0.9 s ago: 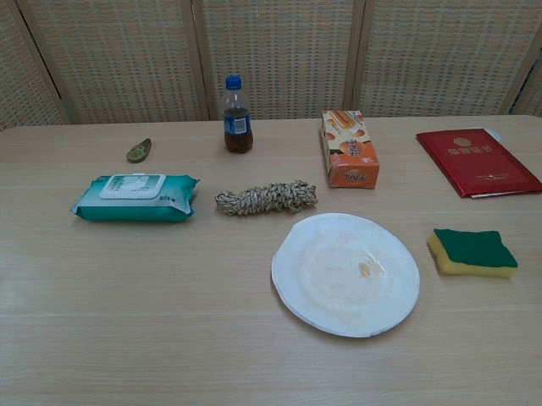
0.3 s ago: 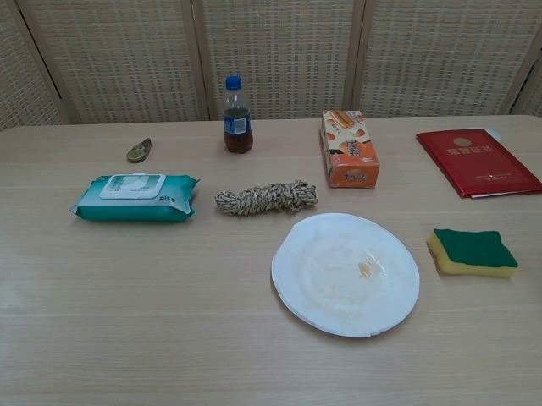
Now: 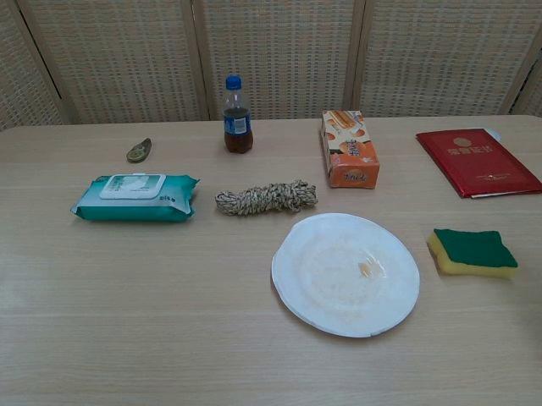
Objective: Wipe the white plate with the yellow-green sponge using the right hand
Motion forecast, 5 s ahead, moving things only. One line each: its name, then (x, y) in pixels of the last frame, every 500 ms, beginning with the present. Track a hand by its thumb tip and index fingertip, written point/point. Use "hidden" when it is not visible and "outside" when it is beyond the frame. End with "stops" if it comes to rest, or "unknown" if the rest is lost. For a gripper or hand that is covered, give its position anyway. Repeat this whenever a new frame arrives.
yellow-green sponge: (472, 252) (472, 252) (472, 252) (473, 254) (454, 230) (383, 226) (340, 252) (339, 262) (341, 270) (343, 262) (346, 247)
right robot hand: outside (514, 277)/(457, 203) (486, 271)/(439, 214) (473, 269)/(444, 231) (451, 243)/(429, 205) (380, 239)/(359, 193) (339, 265)/(318, 227) (336, 275)/(318, 237) (337, 283)/(321, 246) (340, 275)/(324, 236) (340, 258)/(326, 218)

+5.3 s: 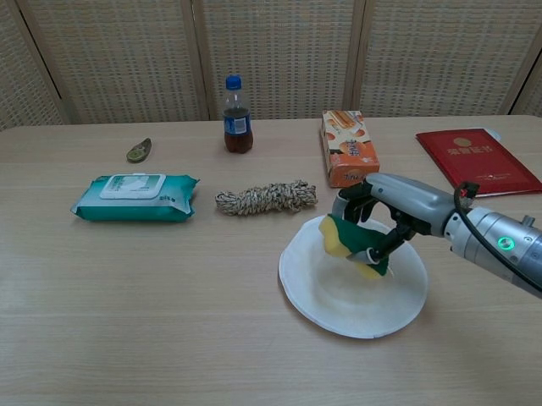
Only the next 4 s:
yellow-green sponge: (354, 246) (362, 271) (361, 271) (357, 266) (359, 254) (367, 266) (366, 251) (395, 211) (440, 175)
right robot hand: (348, 257)/(335, 217) (359, 282)/(343, 246) (355, 284)/(341, 247) (352, 277)/(335, 240) (357, 269)/(338, 233) (365, 281)/(344, 250) (363, 265)/(343, 240) (390, 226)/(372, 201) (433, 191)/(416, 166)

